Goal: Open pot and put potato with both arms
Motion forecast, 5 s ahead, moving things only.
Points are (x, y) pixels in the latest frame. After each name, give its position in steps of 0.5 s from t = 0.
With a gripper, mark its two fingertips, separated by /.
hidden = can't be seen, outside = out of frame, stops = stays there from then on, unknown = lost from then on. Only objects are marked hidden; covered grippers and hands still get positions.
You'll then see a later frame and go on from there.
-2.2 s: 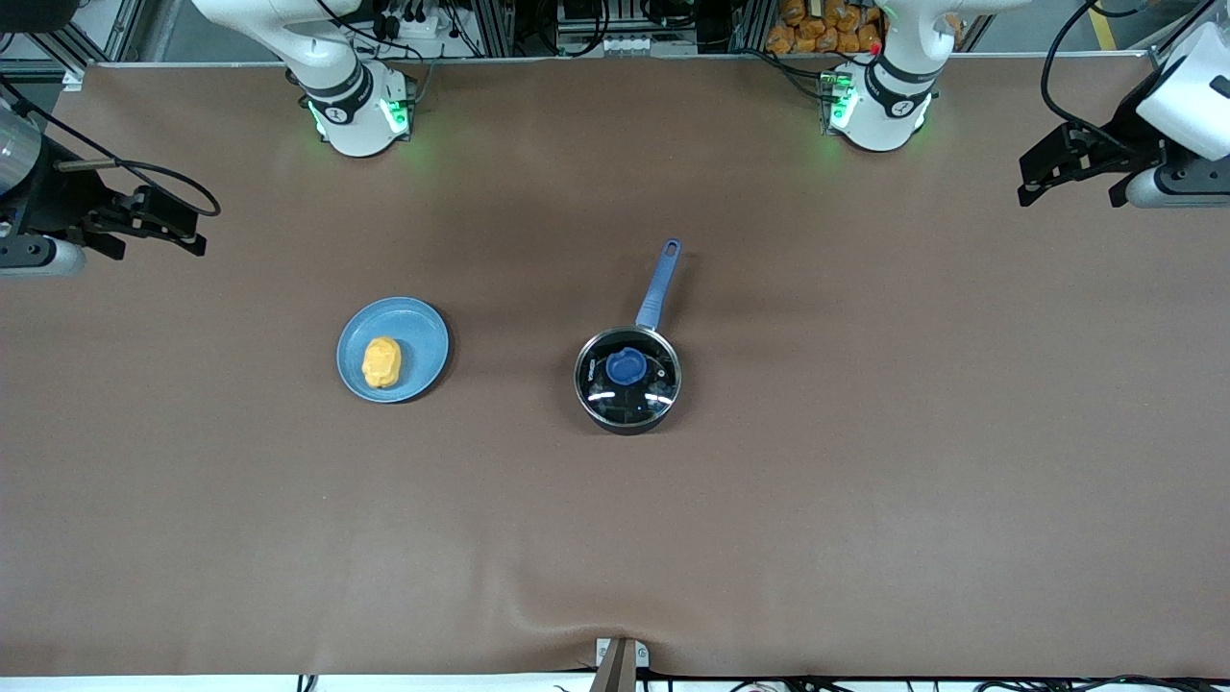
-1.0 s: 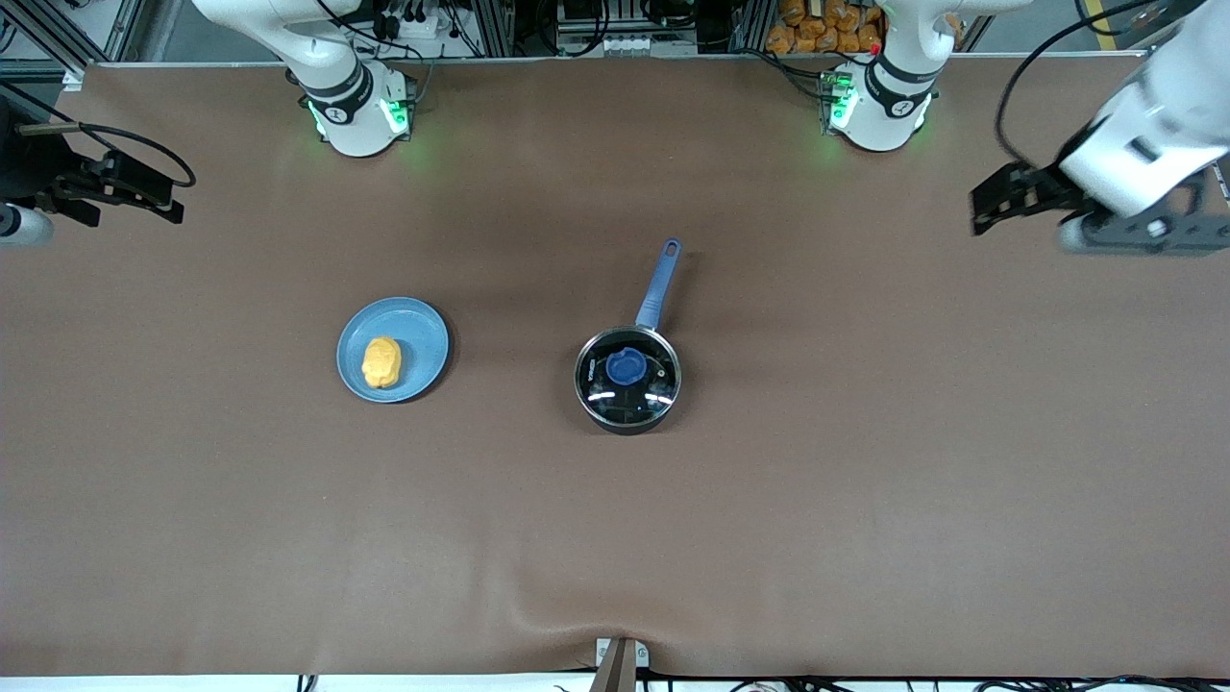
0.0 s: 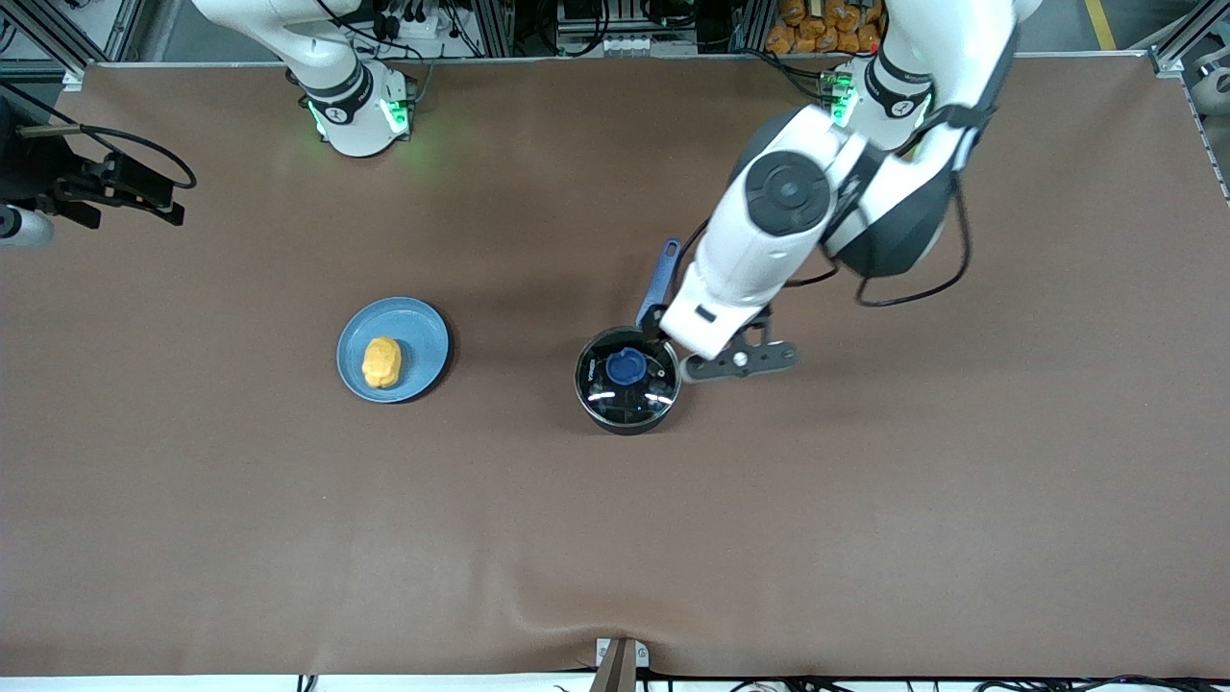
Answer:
yellow potato: (382, 361) (382, 361) (382, 361) (382, 361) (382, 361) (382, 361) (382, 361) (382, 360) (380, 350) (378, 340) (384, 331)
glass lid with blue knob: (627, 377) (627, 377) (627, 377) (627, 377) (627, 377) (627, 376) (633, 375) (664, 379) (741, 394) (818, 408) (892, 421)
robot's left gripper: (658, 343)/(721, 334) (612, 374)/(670, 360) (607, 383)/(661, 368) (604, 382)/(657, 366) (603, 381)/(655, 364) (606, 379)/(649, 365) (609, 370)/(645, 359) (656, 373)/(699, 362) (816, 408)/(861, 397) (877, 429)/(915, 415) (885, 425)/(919, 414)
robot's right gripper: (104, 222)/(181, 219) (138, 260)/(210, 256) (200, 307)/(266, 303) (274, 338)/(332, 332) (317, 365)/(370, 360) (342, 370)/(392, 366) (356, 376)/(404, 372) (356, 373)/(404, 369) (365, 371)/(397, 368) (348, 360)/(383, 355) (368, 334)/(409, 329)

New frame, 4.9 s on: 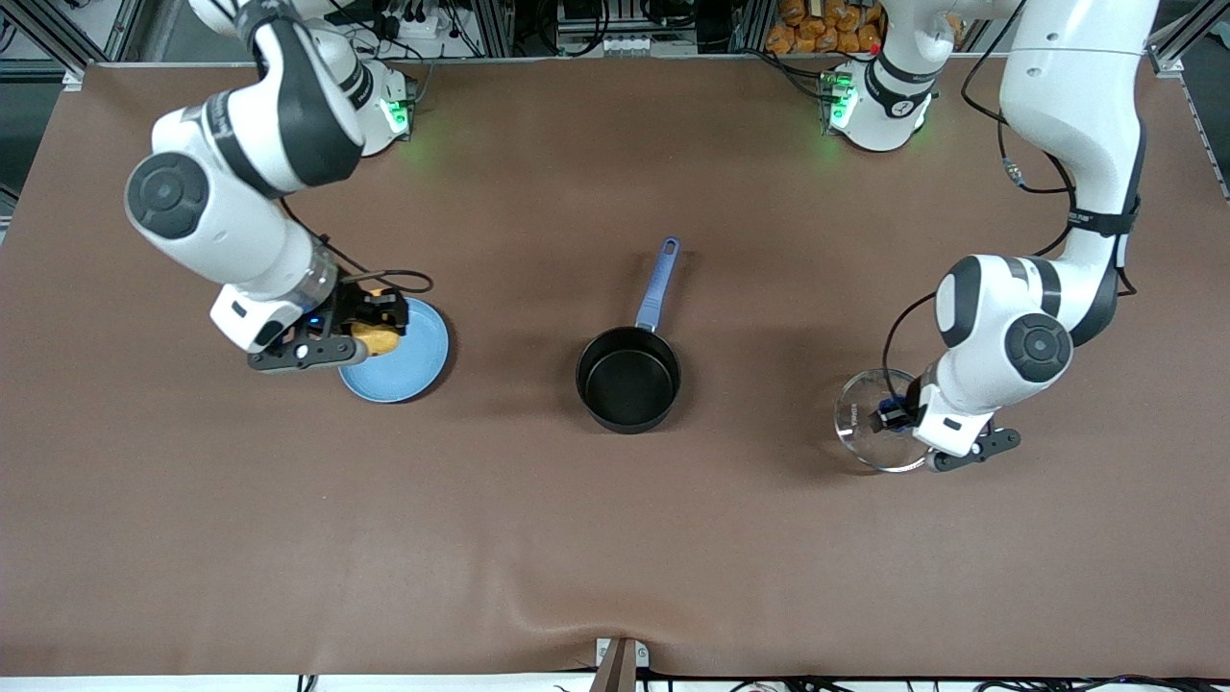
yellow potato: (377, 331) (494, 329) (580, 342) (619, 363) hidden hidden (634, 379) stops
robot's left gripper: (879, 426)/(913, 414) (902, 423)/(935, 413) (899, 429)/(947, 416) (932, 430)/(988, 418) (986, 376)/(1056, 365) (1009, 314)/(1085, 303) (1026, 274)/(1103, 263) (1036, 245)/(1117, 235) (1026, 232)/(1107, 223) (1015, 205)/(1096, 197) (1020, 204)/(1103, 199)
robot's right gripper: (360, 335)/(401, 330) (476, 330)/(517, 328) (574, 360)/(611, 362) (601, 375)/(636, 376) (610, 384)/(645, 386) (614, 382)/(650, 384) (610, 384)/(648, 386) (548, 338)/(595, 344) (348, 250)/(418, 253) (143, 220)/(225, 214) (57, 217)/(139, 214)

